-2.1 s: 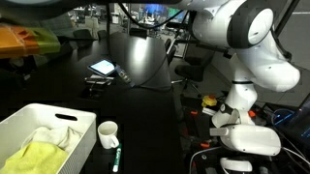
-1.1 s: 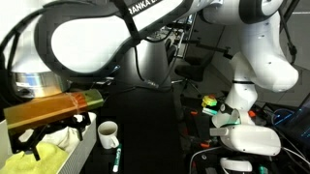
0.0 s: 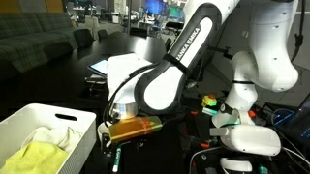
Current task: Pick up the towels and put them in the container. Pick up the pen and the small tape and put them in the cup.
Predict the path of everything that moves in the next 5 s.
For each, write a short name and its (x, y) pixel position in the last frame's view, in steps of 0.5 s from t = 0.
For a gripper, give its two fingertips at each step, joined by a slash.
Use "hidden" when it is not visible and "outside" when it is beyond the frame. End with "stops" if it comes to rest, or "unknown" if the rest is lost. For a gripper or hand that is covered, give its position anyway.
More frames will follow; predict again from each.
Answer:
gripper: (137, 151)/(113, 159) (136, 148)/(113, 154) (134, 151)/(111, 157) (131, 154)/(108, 159) (133, 157)/(111, 161) (133, 158)/(111, 161) (131, 158)/(110, 160) (130, 159)/(110, 160) stops

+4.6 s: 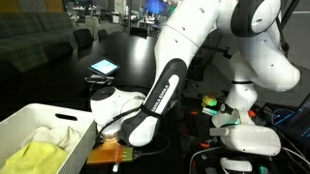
green and white marker pen: (117, 158) (117, 158) (117, 158) (118, 158) (120, 158) (126, 157) (131, 156) (133, 154) (133, 148) (131, 133) (128, 119)
gripper: (129, 158)/(110, 160) (128, 159)/(110, 160) (127, 159)/(110, 160) (125, 158)/(116, 157) (123, 157)/(119, 157) (129, 155)/(125, 155) (134, 153)/(130, 155) (132, 150)/(127, 152) (133, 146)/(128, 148) (137, 131)/(134, 134) (131, 110)/(127, 112)

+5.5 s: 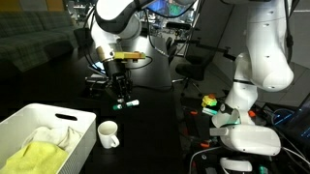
green and white marker pen: (126, 105) (125, 112) (122, 116) (117, 116) (110, 116) (108, 118) (108, 118) (107, 117) (108, 129) (108, 135) (108, 136)
gripper: (128, 105)/(126, 107) (130, 114)/(126, 115) (125, 118)/(121, 118) (121, 120)/(116, 119) (115, 120)/(110, 119) (112, 121)/(107, 120) (112, 122)/(107, 121) (110, 120)/(106, 119) (110, 120)/(104, 118) (116, 118)/(99, 112) (133, 106)/(111, 101)

